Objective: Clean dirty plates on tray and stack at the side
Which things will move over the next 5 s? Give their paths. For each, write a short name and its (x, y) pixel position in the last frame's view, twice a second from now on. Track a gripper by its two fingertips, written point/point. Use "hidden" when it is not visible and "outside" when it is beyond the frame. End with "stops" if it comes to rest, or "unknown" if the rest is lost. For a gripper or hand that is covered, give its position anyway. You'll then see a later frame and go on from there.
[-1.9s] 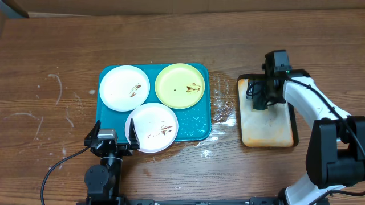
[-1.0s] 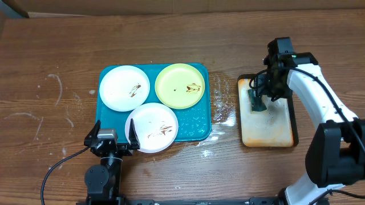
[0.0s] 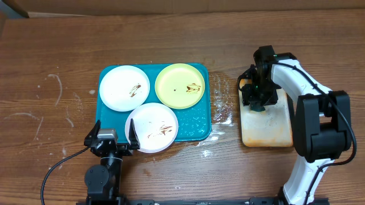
robot's left gripper: (100, 121)/(131, 119) (100, 121)/(131, 119) (100, 121)/(131, 119) (100, 121)/(131, 119) (100, 121)/(131, 119) (100, 121)/(131, 119) (100, 119)/(131, 118) (111, 115)/(141, 119) (146, 111)/(166, 110) (150, 106)/(171, 105) (161, 86)/(162, 86)
robot's right gripper: (246, 106)/(261, 105) (247, 97)/(263, 96) (247, 99)/(263, 98) (256, 104)/(271, 104) (255, 103)/(262, 103) (258, 102)/(259, 102) stops

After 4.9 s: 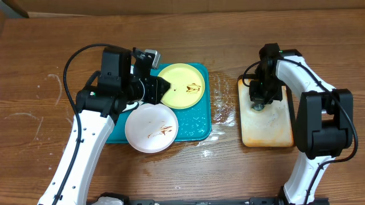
green and yellow sponge: (258, 102) (265, 79) (270, 79) (269, 81) (267, 82) (259, 79) (246, 74) (233, 69) (198, 86) (176, 95) (175, 92)
yellow plate: (180, 86) (180, 86) (180, 86) (180, 86) (180, 86) (182, 85) (186, 84) (190, 82) (186, 84) (180, 86) (179, 88)
robot's left gripper: (162, 84)/(167, 85) (148, 92)/(161, 92) (147, 80)/(163, 80) (149, 84)/(165, 84) (154, 85)/(168, 84) (154, 84)/(169, 83) (161, 88)/(163, 88) (166, 84)/(166, 84) (169, 87)/(169, 87) (157, 90)/(157, 90) (157, 91)/(157, 91)
robot's right gripper: (259, 105)/(259, 105) (263, 79)/(264, 79) (268, 81)/(269, 81) (267, 82)/(268, 83) (265, 83)/(266, 83) (264, 83)/(265, 83) (264, 83)/(265, 83) (238, 74)/(239, 74) (188, 98)/(189, 98) (177, 98)/(177, 98) (178, 92)/(178, 92)

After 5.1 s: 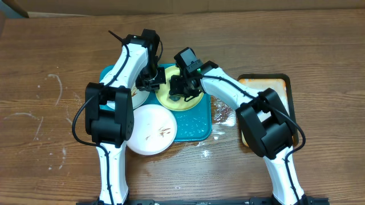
green and yellow sponge: (175, 92) (189, 88) (197, 84) (173, 87) (185, 79) (184, 78) (183, 78) (182, 77) (176, 83) (182, 85) (200, 81)
robot's right gripper: (176, 95)/(177, 95) (195, 93)/(195, 93) (196, 88)/(196, 88) (174, 90)/(175, 90) (191, 84)/(191, 84) (202, 96)/(203, 96) (195, 84)/(195, 84) (187, 81)/(187, 81) (178, 88)/(179, 88) (176, 92)/(177, 92) (206, 86)/(206, 86)

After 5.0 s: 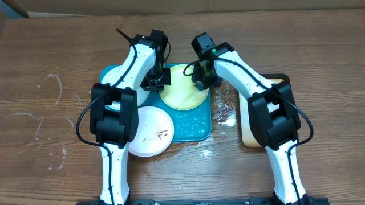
green and yellow sponge: (200, 81) (201, 68) (220, 67) (232, 74) (245, 82) (257, 89) (262, 89) stops
yellow plate: (184, 87) (181, 89) (181, 88) (170, 80) (160, 72) (149, 64) (166, 64) (164, 63) (164, 63) (168, 67) (169, 71)
robot's left gripper: (159, 92)/(159, 92) (156, 92)/(156, 92) (156, 90)/(156, 90) (142, 65)/(142, 65) (141, 71)/(141, 71) (137, 64)/(138, 64) (155, 57)/(155, 57) (154, 56)/(154, 56) (154, 56)/(154, 56) (158, 63)/(158, 63) (155, 68)/(155, 68)
robot's right gripper: (206, 86)/(206, 86) (207, 72)/(207, 72) (227, 71)/(227, 71) (258, 62)/(259, 62) (260, 83)/(260, 83) (261, 93)/(262, 93) (265, 92)/(266, 92) stops

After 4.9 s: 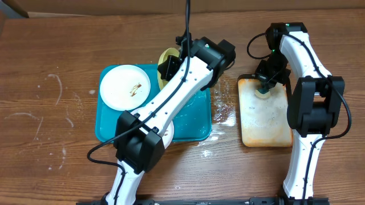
green and yellow sponge: (263, 88) (263, 88) (263, 88) (263, 88) (263, 88) (263, 88) (263, 88) (263, 88) (262, 88) (262, 89) (260, 97)
yellow plate: (171, 71) (164, 71) (168, 71) (172, 71) (161, 70) (86, 62) (38, 79) (43, 103) (44, 108) stops
robot's left gripper: (157, 69)/(157, 69) (152, 67)/(152, 67) (165, 64)/(165, 64) (153, 63)/(153, 63) (155, 57)/(155, 57) (70, 50)/(70, 50) (17, 102)/(17, 102) (38, 124)/(38, 122) (49, 90)/(56, 79) (111, 91)/(121, 88) (108, 100)/(120, 96)
robot's right gripper: (267, 91)/(267, 91) (267, 90)/(267, 90) (267, 90)/(267, 90) (266, 90)/(267, 90) (266, 90)/(266, 90) (266, 90)/(266, 90) (266, 91)/(266, 91) (266, 92)/(266, 92) (266, 91)/(266, 91) (265, 90)/(266, 91) (261, 100)/(261, 100)

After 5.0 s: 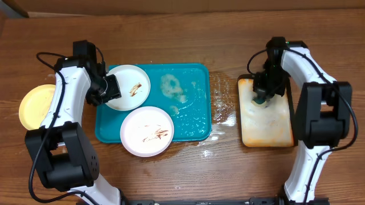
green and yellow sponge: (260, 97) (259, 101) (260, 102) (260, 104) (260, 97) (254, 76) (224, 84) (193, 93) (163, 101) (163, 101) (174, 76)
white plate: (125, 88) (125, 88) (125, 88) (132, 87) (147, 88) (153, 88) (161, 89) (170, 90) (178, 92) (176, 91) (181, 96)
robot's left gripper: (108, 100)/(120, 96) (105, 100)/(121, 93) (103, 112)/(118, 103) (113, 101)/(113, 101) (125, 99)/(125, 99) (130, 97)/(130, 97) (139, 99)/(139, 99) (146, 93)/(147, 93) (154, 95)/(154, 95) (152, 96)/(152, 96) (156, 99)/(156, 99)
robot's right gripper: (261, 100)/(261, 100) (260, 104)/(261, 104) (261, 106)/(261, 107) (261, 108)/(261, 108) (260, 102)/(261, 102) (250, 81)/(251, 81) (186, 91)/(186, 90) (172, 103)/(172, 103) (164, 102)/(164, 102) (165, 101)/(165, 101) (176, 79)/(176, 79)

